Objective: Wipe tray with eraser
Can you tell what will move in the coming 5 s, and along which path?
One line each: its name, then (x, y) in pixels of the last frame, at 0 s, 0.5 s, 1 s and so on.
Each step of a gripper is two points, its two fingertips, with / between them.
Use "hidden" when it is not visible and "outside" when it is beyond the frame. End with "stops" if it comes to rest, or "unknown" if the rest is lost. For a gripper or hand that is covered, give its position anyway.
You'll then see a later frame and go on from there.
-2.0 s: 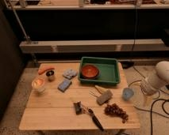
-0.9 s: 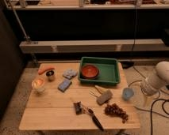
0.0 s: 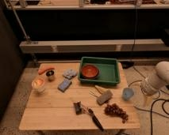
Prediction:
robot's right gripper: (142, 104)/(131, 87) (142, 104)/(131, 87) (142, 103)/(130, 86) (126, 96)/(115, 80) (113, 91)/(101, 77) (113, 91)/(101, 77) (113, 95)/(101, 81) (113, 96)/(101, 83) (112, 97)/(100, 84) (112, 98)/(99, 86) (111, 99)/(98, 87)

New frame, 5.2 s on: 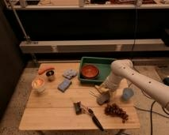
robot's right gripper: (109, 98)/(99, 89) (106, 94)/(103, 92) (105, 94)/(104, 93) (109, 98)/(100, 90) (112, 100)/(98, 89) (112, 100)/(98, 89) (112, 101)/(98, 89) (111, 100)/(98, 89) (111, 101)/(98, 89) (111, 101)/(98, 90) (107, 100)/(101, 95)

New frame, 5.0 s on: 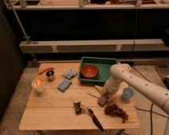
gray eraser block: (105, 98) (105, 98) (106, 96) (108, 91) (109, 88) (110, 83) (111, 77) (112, 70) (110, 71) (109, 72) (107, 73)
robot's right gripper: (107, 100)/(101, 95) (104, 97)/(103, 96) (105, 95)/(104, 95) (107, 89)/(106, 88) (107, 88)/(107, 88) (108, 86)/(107, 86) (111, 74)/(110, 73) (112, 69)/(111, 68) (110, 70)/(109, 69) (108, 70)/(107, 70) (107, 72)/(107, 71)

